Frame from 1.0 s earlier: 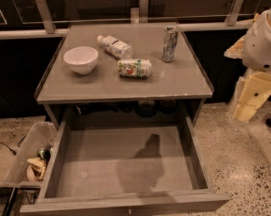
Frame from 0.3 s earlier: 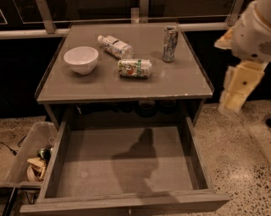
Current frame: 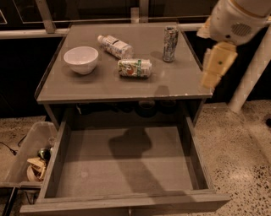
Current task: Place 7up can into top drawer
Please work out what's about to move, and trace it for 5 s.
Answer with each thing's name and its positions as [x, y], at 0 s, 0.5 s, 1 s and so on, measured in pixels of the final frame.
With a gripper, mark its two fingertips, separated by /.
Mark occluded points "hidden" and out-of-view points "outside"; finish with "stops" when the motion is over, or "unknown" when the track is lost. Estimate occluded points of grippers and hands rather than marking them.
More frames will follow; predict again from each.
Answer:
green and white 7up can: [134, 68] [134, 68] [134, 68] [134, 68] [134, 68] [134, 68] [134, 68] [134, 68] [134, 68] [133, 64] [139, 64]
robot gripper: [205, 91]/[204, 79] [182, 67]/[180, 57] [174, 56]/[173, 48] [163, 61]/[164, 52] [152, 68]/[153, 58] [142, 74]/[143, 63] [136, 77]/[138, 65] [138, 81]/[139, 66] [137, 78]/[137, 62] [136, 75]/[136, 59] [142, 75]/[143, 58]

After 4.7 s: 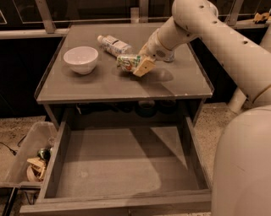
green and white 7up can: [133, 63] [142, 64] [145, 79] [144, 102] [143, 124] [137, 132] [135, 131] [133, 138] [132, 146] stops
robot gripper: [135, 74]/[136, 58] [145, 76]/[147, 58] [148, 93]/[150, 74] [146, 117]/[150, 96] [145, 140]/[150, 119] [138, 146]/[143, 127] [136, 143]/[140, 125] [134, 150]/[138, 132] [133, 158]/[137, 140] stops

